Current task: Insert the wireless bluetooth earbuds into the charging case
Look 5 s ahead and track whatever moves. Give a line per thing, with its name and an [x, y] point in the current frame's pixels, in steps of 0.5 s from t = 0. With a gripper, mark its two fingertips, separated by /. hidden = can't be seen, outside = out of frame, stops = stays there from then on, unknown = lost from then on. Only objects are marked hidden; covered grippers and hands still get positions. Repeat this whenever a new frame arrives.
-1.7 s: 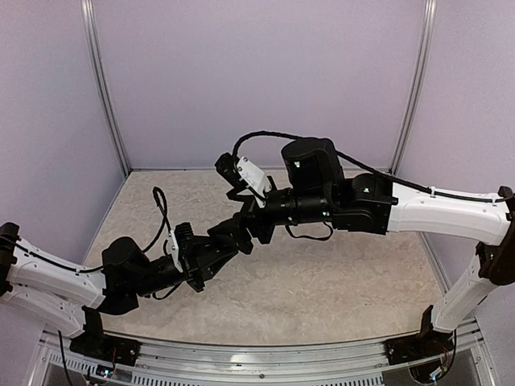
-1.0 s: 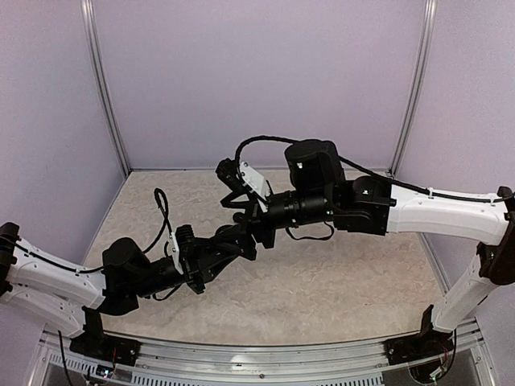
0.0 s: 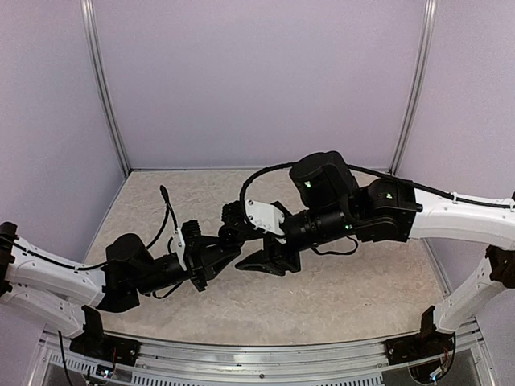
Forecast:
round black charging case: [231, 236] [232, 237] [234, 238] [235, 240] [236, 242] [236, 243] [237, 245] [238, 247] [238, 248] [238, 249] [237, 244]
robot's left gripper: [235, 241]/[239, 250] [236, 241]/[240, 251] [238, 242]/[242, 251] [239, 244]/[243, 253] [240, 246]/[244, 256] [241, 247]/[244, 257] [242, 250]/[245, 260] [242, 251]/[245, 262] [243, 254]/[246, 264] [244, 254]/[246, 264] [241, 249]/[244, 259]
robot's right gripper: [238, 265]/[239, 238] [238, 259]/[241, 231] [236, 261]/[238, 234] [236, 263]/[237, 236] [235, 261]/[236, 239] [235, 256]/[235, 241] [236, 254]/[236, 244] [238, 255]/[237, 247] [239, 255]/[239, 248] [239, 261]/[238, 249] [246, 254]/[245, 213]

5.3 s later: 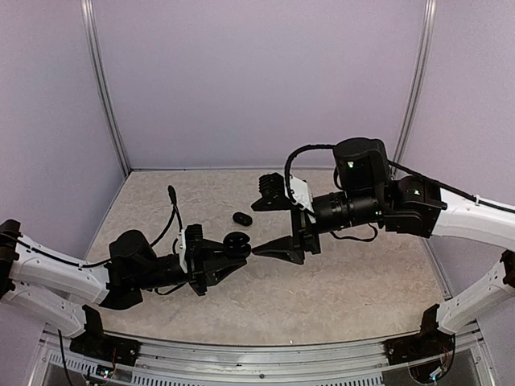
round black charging case: [237, 245] [238, 244] [238, 248] [238, 248] [238, 250] [244, 243] [279, 205] [269, 216] [267, 223] stops
robot's left gripper: [242, 250]/[245, 260] [243, 248]/[246, 258] [243, 248]/[245, 258] [243, 249]/[245, 259] [244, 251]/[246, 261] [240, 238]/[247, 269] [213, 212]/[234, 243] [182, 191]/[208, 195] [182, 199]/[208, 200] [181, 200]/[208, 199] [181, 187]/[208, 184]
robot's right gripper: [253, 252]/[253, 209] [247, 267]/[244, 230] [248, 265]/[243, 238] [250, 252]/[248, 231] [243, 254]/[242, 239] [247, 246]/[247, 239] [284, 206]/[286, 203] [272, 217]/[275, 216] [268, 223]/[271, 222] [269, 220]/[278, 218] [293, 180]/[312, 172]

